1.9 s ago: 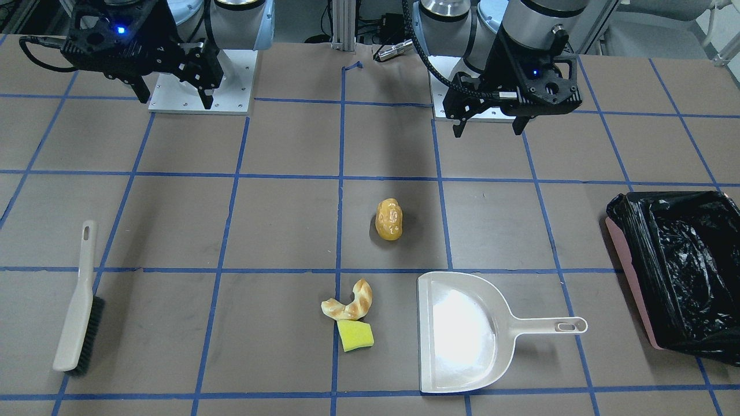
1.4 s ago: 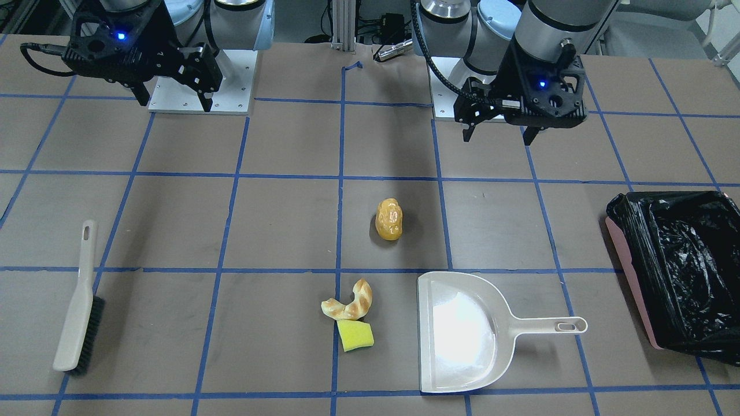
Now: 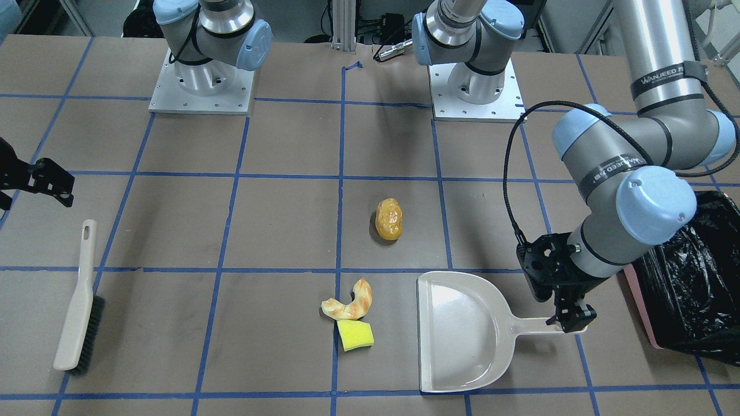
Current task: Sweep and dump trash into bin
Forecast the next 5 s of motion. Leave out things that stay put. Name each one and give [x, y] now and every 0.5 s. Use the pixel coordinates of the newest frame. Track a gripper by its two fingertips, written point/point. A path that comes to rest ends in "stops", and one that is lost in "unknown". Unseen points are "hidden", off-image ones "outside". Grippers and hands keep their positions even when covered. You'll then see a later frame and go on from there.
white hand brush with black bristles: [80, 305] [80, 305] [80, 305] [80, 305] [80, 305] [80, 305] [92, 306] [119, 308] [147, 311] [197, 307] [250, 304]
robot's left gripper: [547, 321]/[528, 275] [548, 357]/[533, 309] [532, 349]/[520, 303] [524, 344]/[513, 299] [517, 335]/[511, 311] [513, 327]/[512, 320] [508, 324]/[507, 319] stops
robot's right gripper: [70, 204]/[13, 206] [89, 236]/[39, 238] [103, 248]/[57, 251] [108, 251]/[67, 254] [105, 252]/[73, 255] [103, 252]/[74, 255] [96, 253]/[83, 254] [97, 255]/[83, 255] [163, 257]/[150, 256] [245, 246]/[232, 245] [289, 237]/[277, 236]

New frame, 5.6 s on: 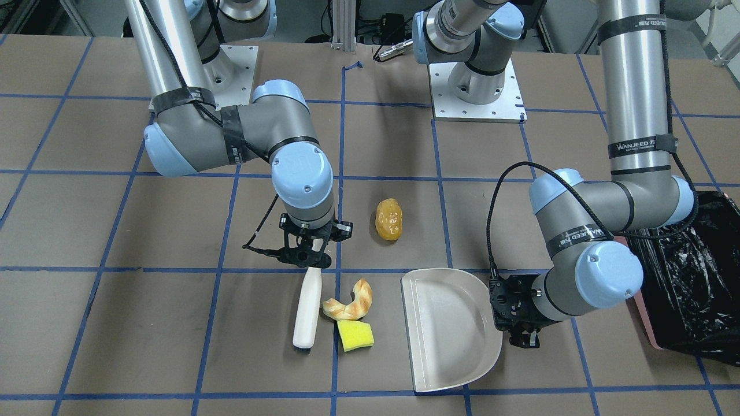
white hand brush with black bristles: [309, 299] [354, 305] [399, 311] [399, 310] [387, 307] [374, 304] [360, 278] [346, 244] [348, 218] [368, 203] [385, 207]
white plastic dustpan: [462, 327] [462, 327] [462, 327] [463, 326] [463, 324] [464, 322] [463, 302] [462, 275] [460, 254] [458, 240] [458, 239]
golden-brown toy potato: [390, 220] [390, 220] [390, 220] hidden hidden hidden hidden hidden [390, 220] [391, 221] [405, 231]
curved croissant: [350, 303] [379, 301] [407, 299] [419, 296] [427, 292] [434, 289] [439, 270] [442, 246] [441, 227] [436, 214] [438, 213]
yellow sponge piece: [355, 335] [401, 347] [446, 358] [458, 357] [459, 353] [460, 348] [459, 327] [457, 300] [455, 277] [453, 262] [455, 260]
robot's left gripper: [500, 322]/[499, 317] [499, 322]/[499, 317] [500, 322]/[499, 317] [501, 322]/[500, 317] [501, 321]/[500, 317] [501, 319]/[501, 314] [497, 300]/[496, 296] [500, 277]/[500, 272] [496, 253]/[496, 249] [491, 238]/[491, 234] [490, 233]/[489, 229]
robot's right gripper: [324, 239]/[312, 238] [371, 247]/[359, 245] [416, 256]/[404, 253] [458, 248]/[446, 246] [455, 243]/[443, 241] [416, 238]/[403, 234] [364, 223]/[351, 219] [352, 190]/[340, 186] [376, 164]/[365, 161] [386, 157]/[375, 154] [409, 169]/[398, 166]

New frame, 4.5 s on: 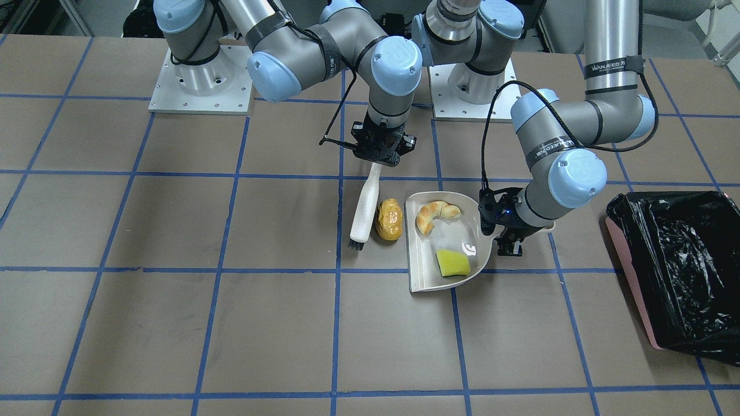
white hand brush with black bristles: [367, 202] [384, 206] [401, 211] [419, 215] [389, 223] [335, 236] [222, 265] [114, 293] [101, 301] [89, 308] [85, 312]
white plastic dustpan: [458, 240] [458, 239] [458, 237] [458, 236] [462, 239] [473, 242] [504, 245] [536, 247] [613, 225] [689, 202] [730, 194]
golden-brown toy potato: [390, 220] [403, 230] [417, 241] [430, 251] [436, 255] [449, 259] [486, 264] [525, 268] [612, 250] [699, 232] hidden
curved croissant: [436, 214] [438, 213] [440, 213] [442, 213] [444, 215] [452, 218] [479, 220] [508, 221] [588, 206] [668, 191] [712, 186]
yellow sponge piece: [453, 262] [455, 260] [457, 259] [459, 257] [464, 259] [477, 262] [515, 265] [550, 268] hidden hidden hidden
robot's left gripper: [492, 239]/[492, 235] [490, 233]/[489, 229] [490, 233]/[489, 229] [491, 234]/[491, 230] [495, 237]/[494, 233] [500, 240]/[499, 236] [512, 243]/[511, 239] [567, 236]/[565, 232] [646, 208]/[644, 203] [725, 181]/[721, 177] outside
robot's right gripper: [385, 157]/[375, 154] [405, 168]/[395, 165] [442, 172]/[431, 169] [444, 172]/[433, 168] [429, 165]/[418, 161] [374, 182]/[361, 178] [263, 212]/[249, 207] [151, 233]/[137, 230] [110, 250]/[96, 249] [104, 257]/[90, 256] [109, 259]/[95, 258]

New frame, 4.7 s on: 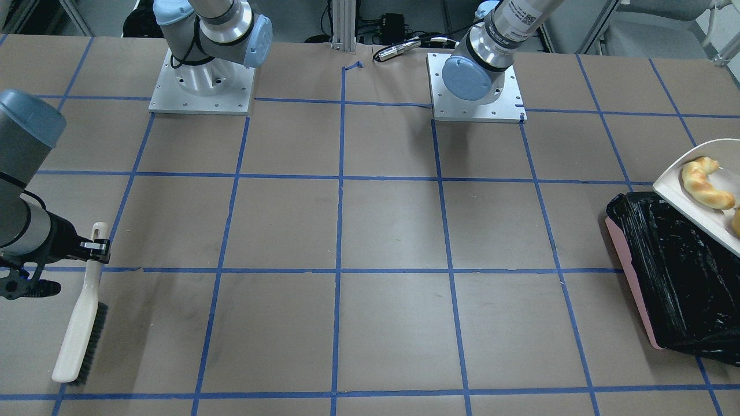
white hand brush with black bristles: [83, 312] [86, 312] [88, 312] [90, 311] [93, 308] stops
white plastic dustpan: [725, 192] [734, 197] [738, 199] [739, 200] [739, 201] [739, 202] [739, 208] [736, 220] [710, 236] [645, 255] [557, 283]
golden-brown toy potato: [739, 223] hidden hidden hidden hidden [680, 282] [677, 280] [675, 277] [675, 277] hidden [675, 277]
curved croissant: [705, 184] [717, 188] [721, 189] [714, 192] [691, 206] [668, 221] [661, 225] [661, 225] [661, 225] hidden hidden
yellow sponge piece: hidden hidden hidden hidden hidden [724, 252] [723, 273] [723, 294] stops
robot's left gripper: outside outside outside outside outside outside outside outside outside [688, 249]/[685, 244] [575, 283]/[573, 278]
robot's right gripper: [107, 258]/[93, 257] [109, 259]/[96, 258] [109, 258]/[96, 258] [110, 259]/[96, 259] [107, 259]/[94, 259] [111, 261]/[91, 260] [111, 260]/[65, 259] [98, 235]/[46, 229] [113, 208]/[53, 199] [121, 180]/[53, 170] [121, 164]/[51, 155]

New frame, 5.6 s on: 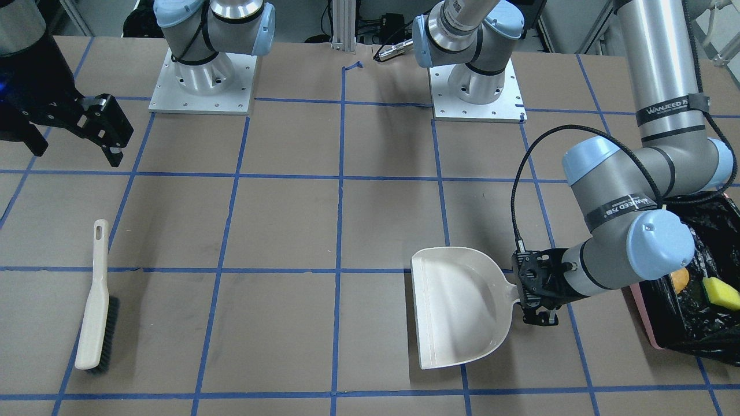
white plastic dustpan: [472, 305] [471, 316] [471, 327] stops
robot's left gripper: [510, 301]/[509, 296] [513, 326]/[512, 321] [507, 325]/[506, 319] [518, 335]/[512, 308] [531, 296]/[519, 269] [533, 233]/[508, 204] [535, 179]/[493, 154] [539, 164]/[489, 149] [532, 161]/[479, 153] stops
robot's right gripper: [117, 163]/[47, 153] [119, 167]/[50, 158] [118, 170]/[48, 160] [118, 171]/[48, 161] [116, 170]/[46, 160] [117, 169]/[46, 160] [156, 162]/[92, 157] [198, 169]/[139, 168] [208, 168]/[149, 168] [203, 172]/[143, 171] [202, 174]/[141, 173]

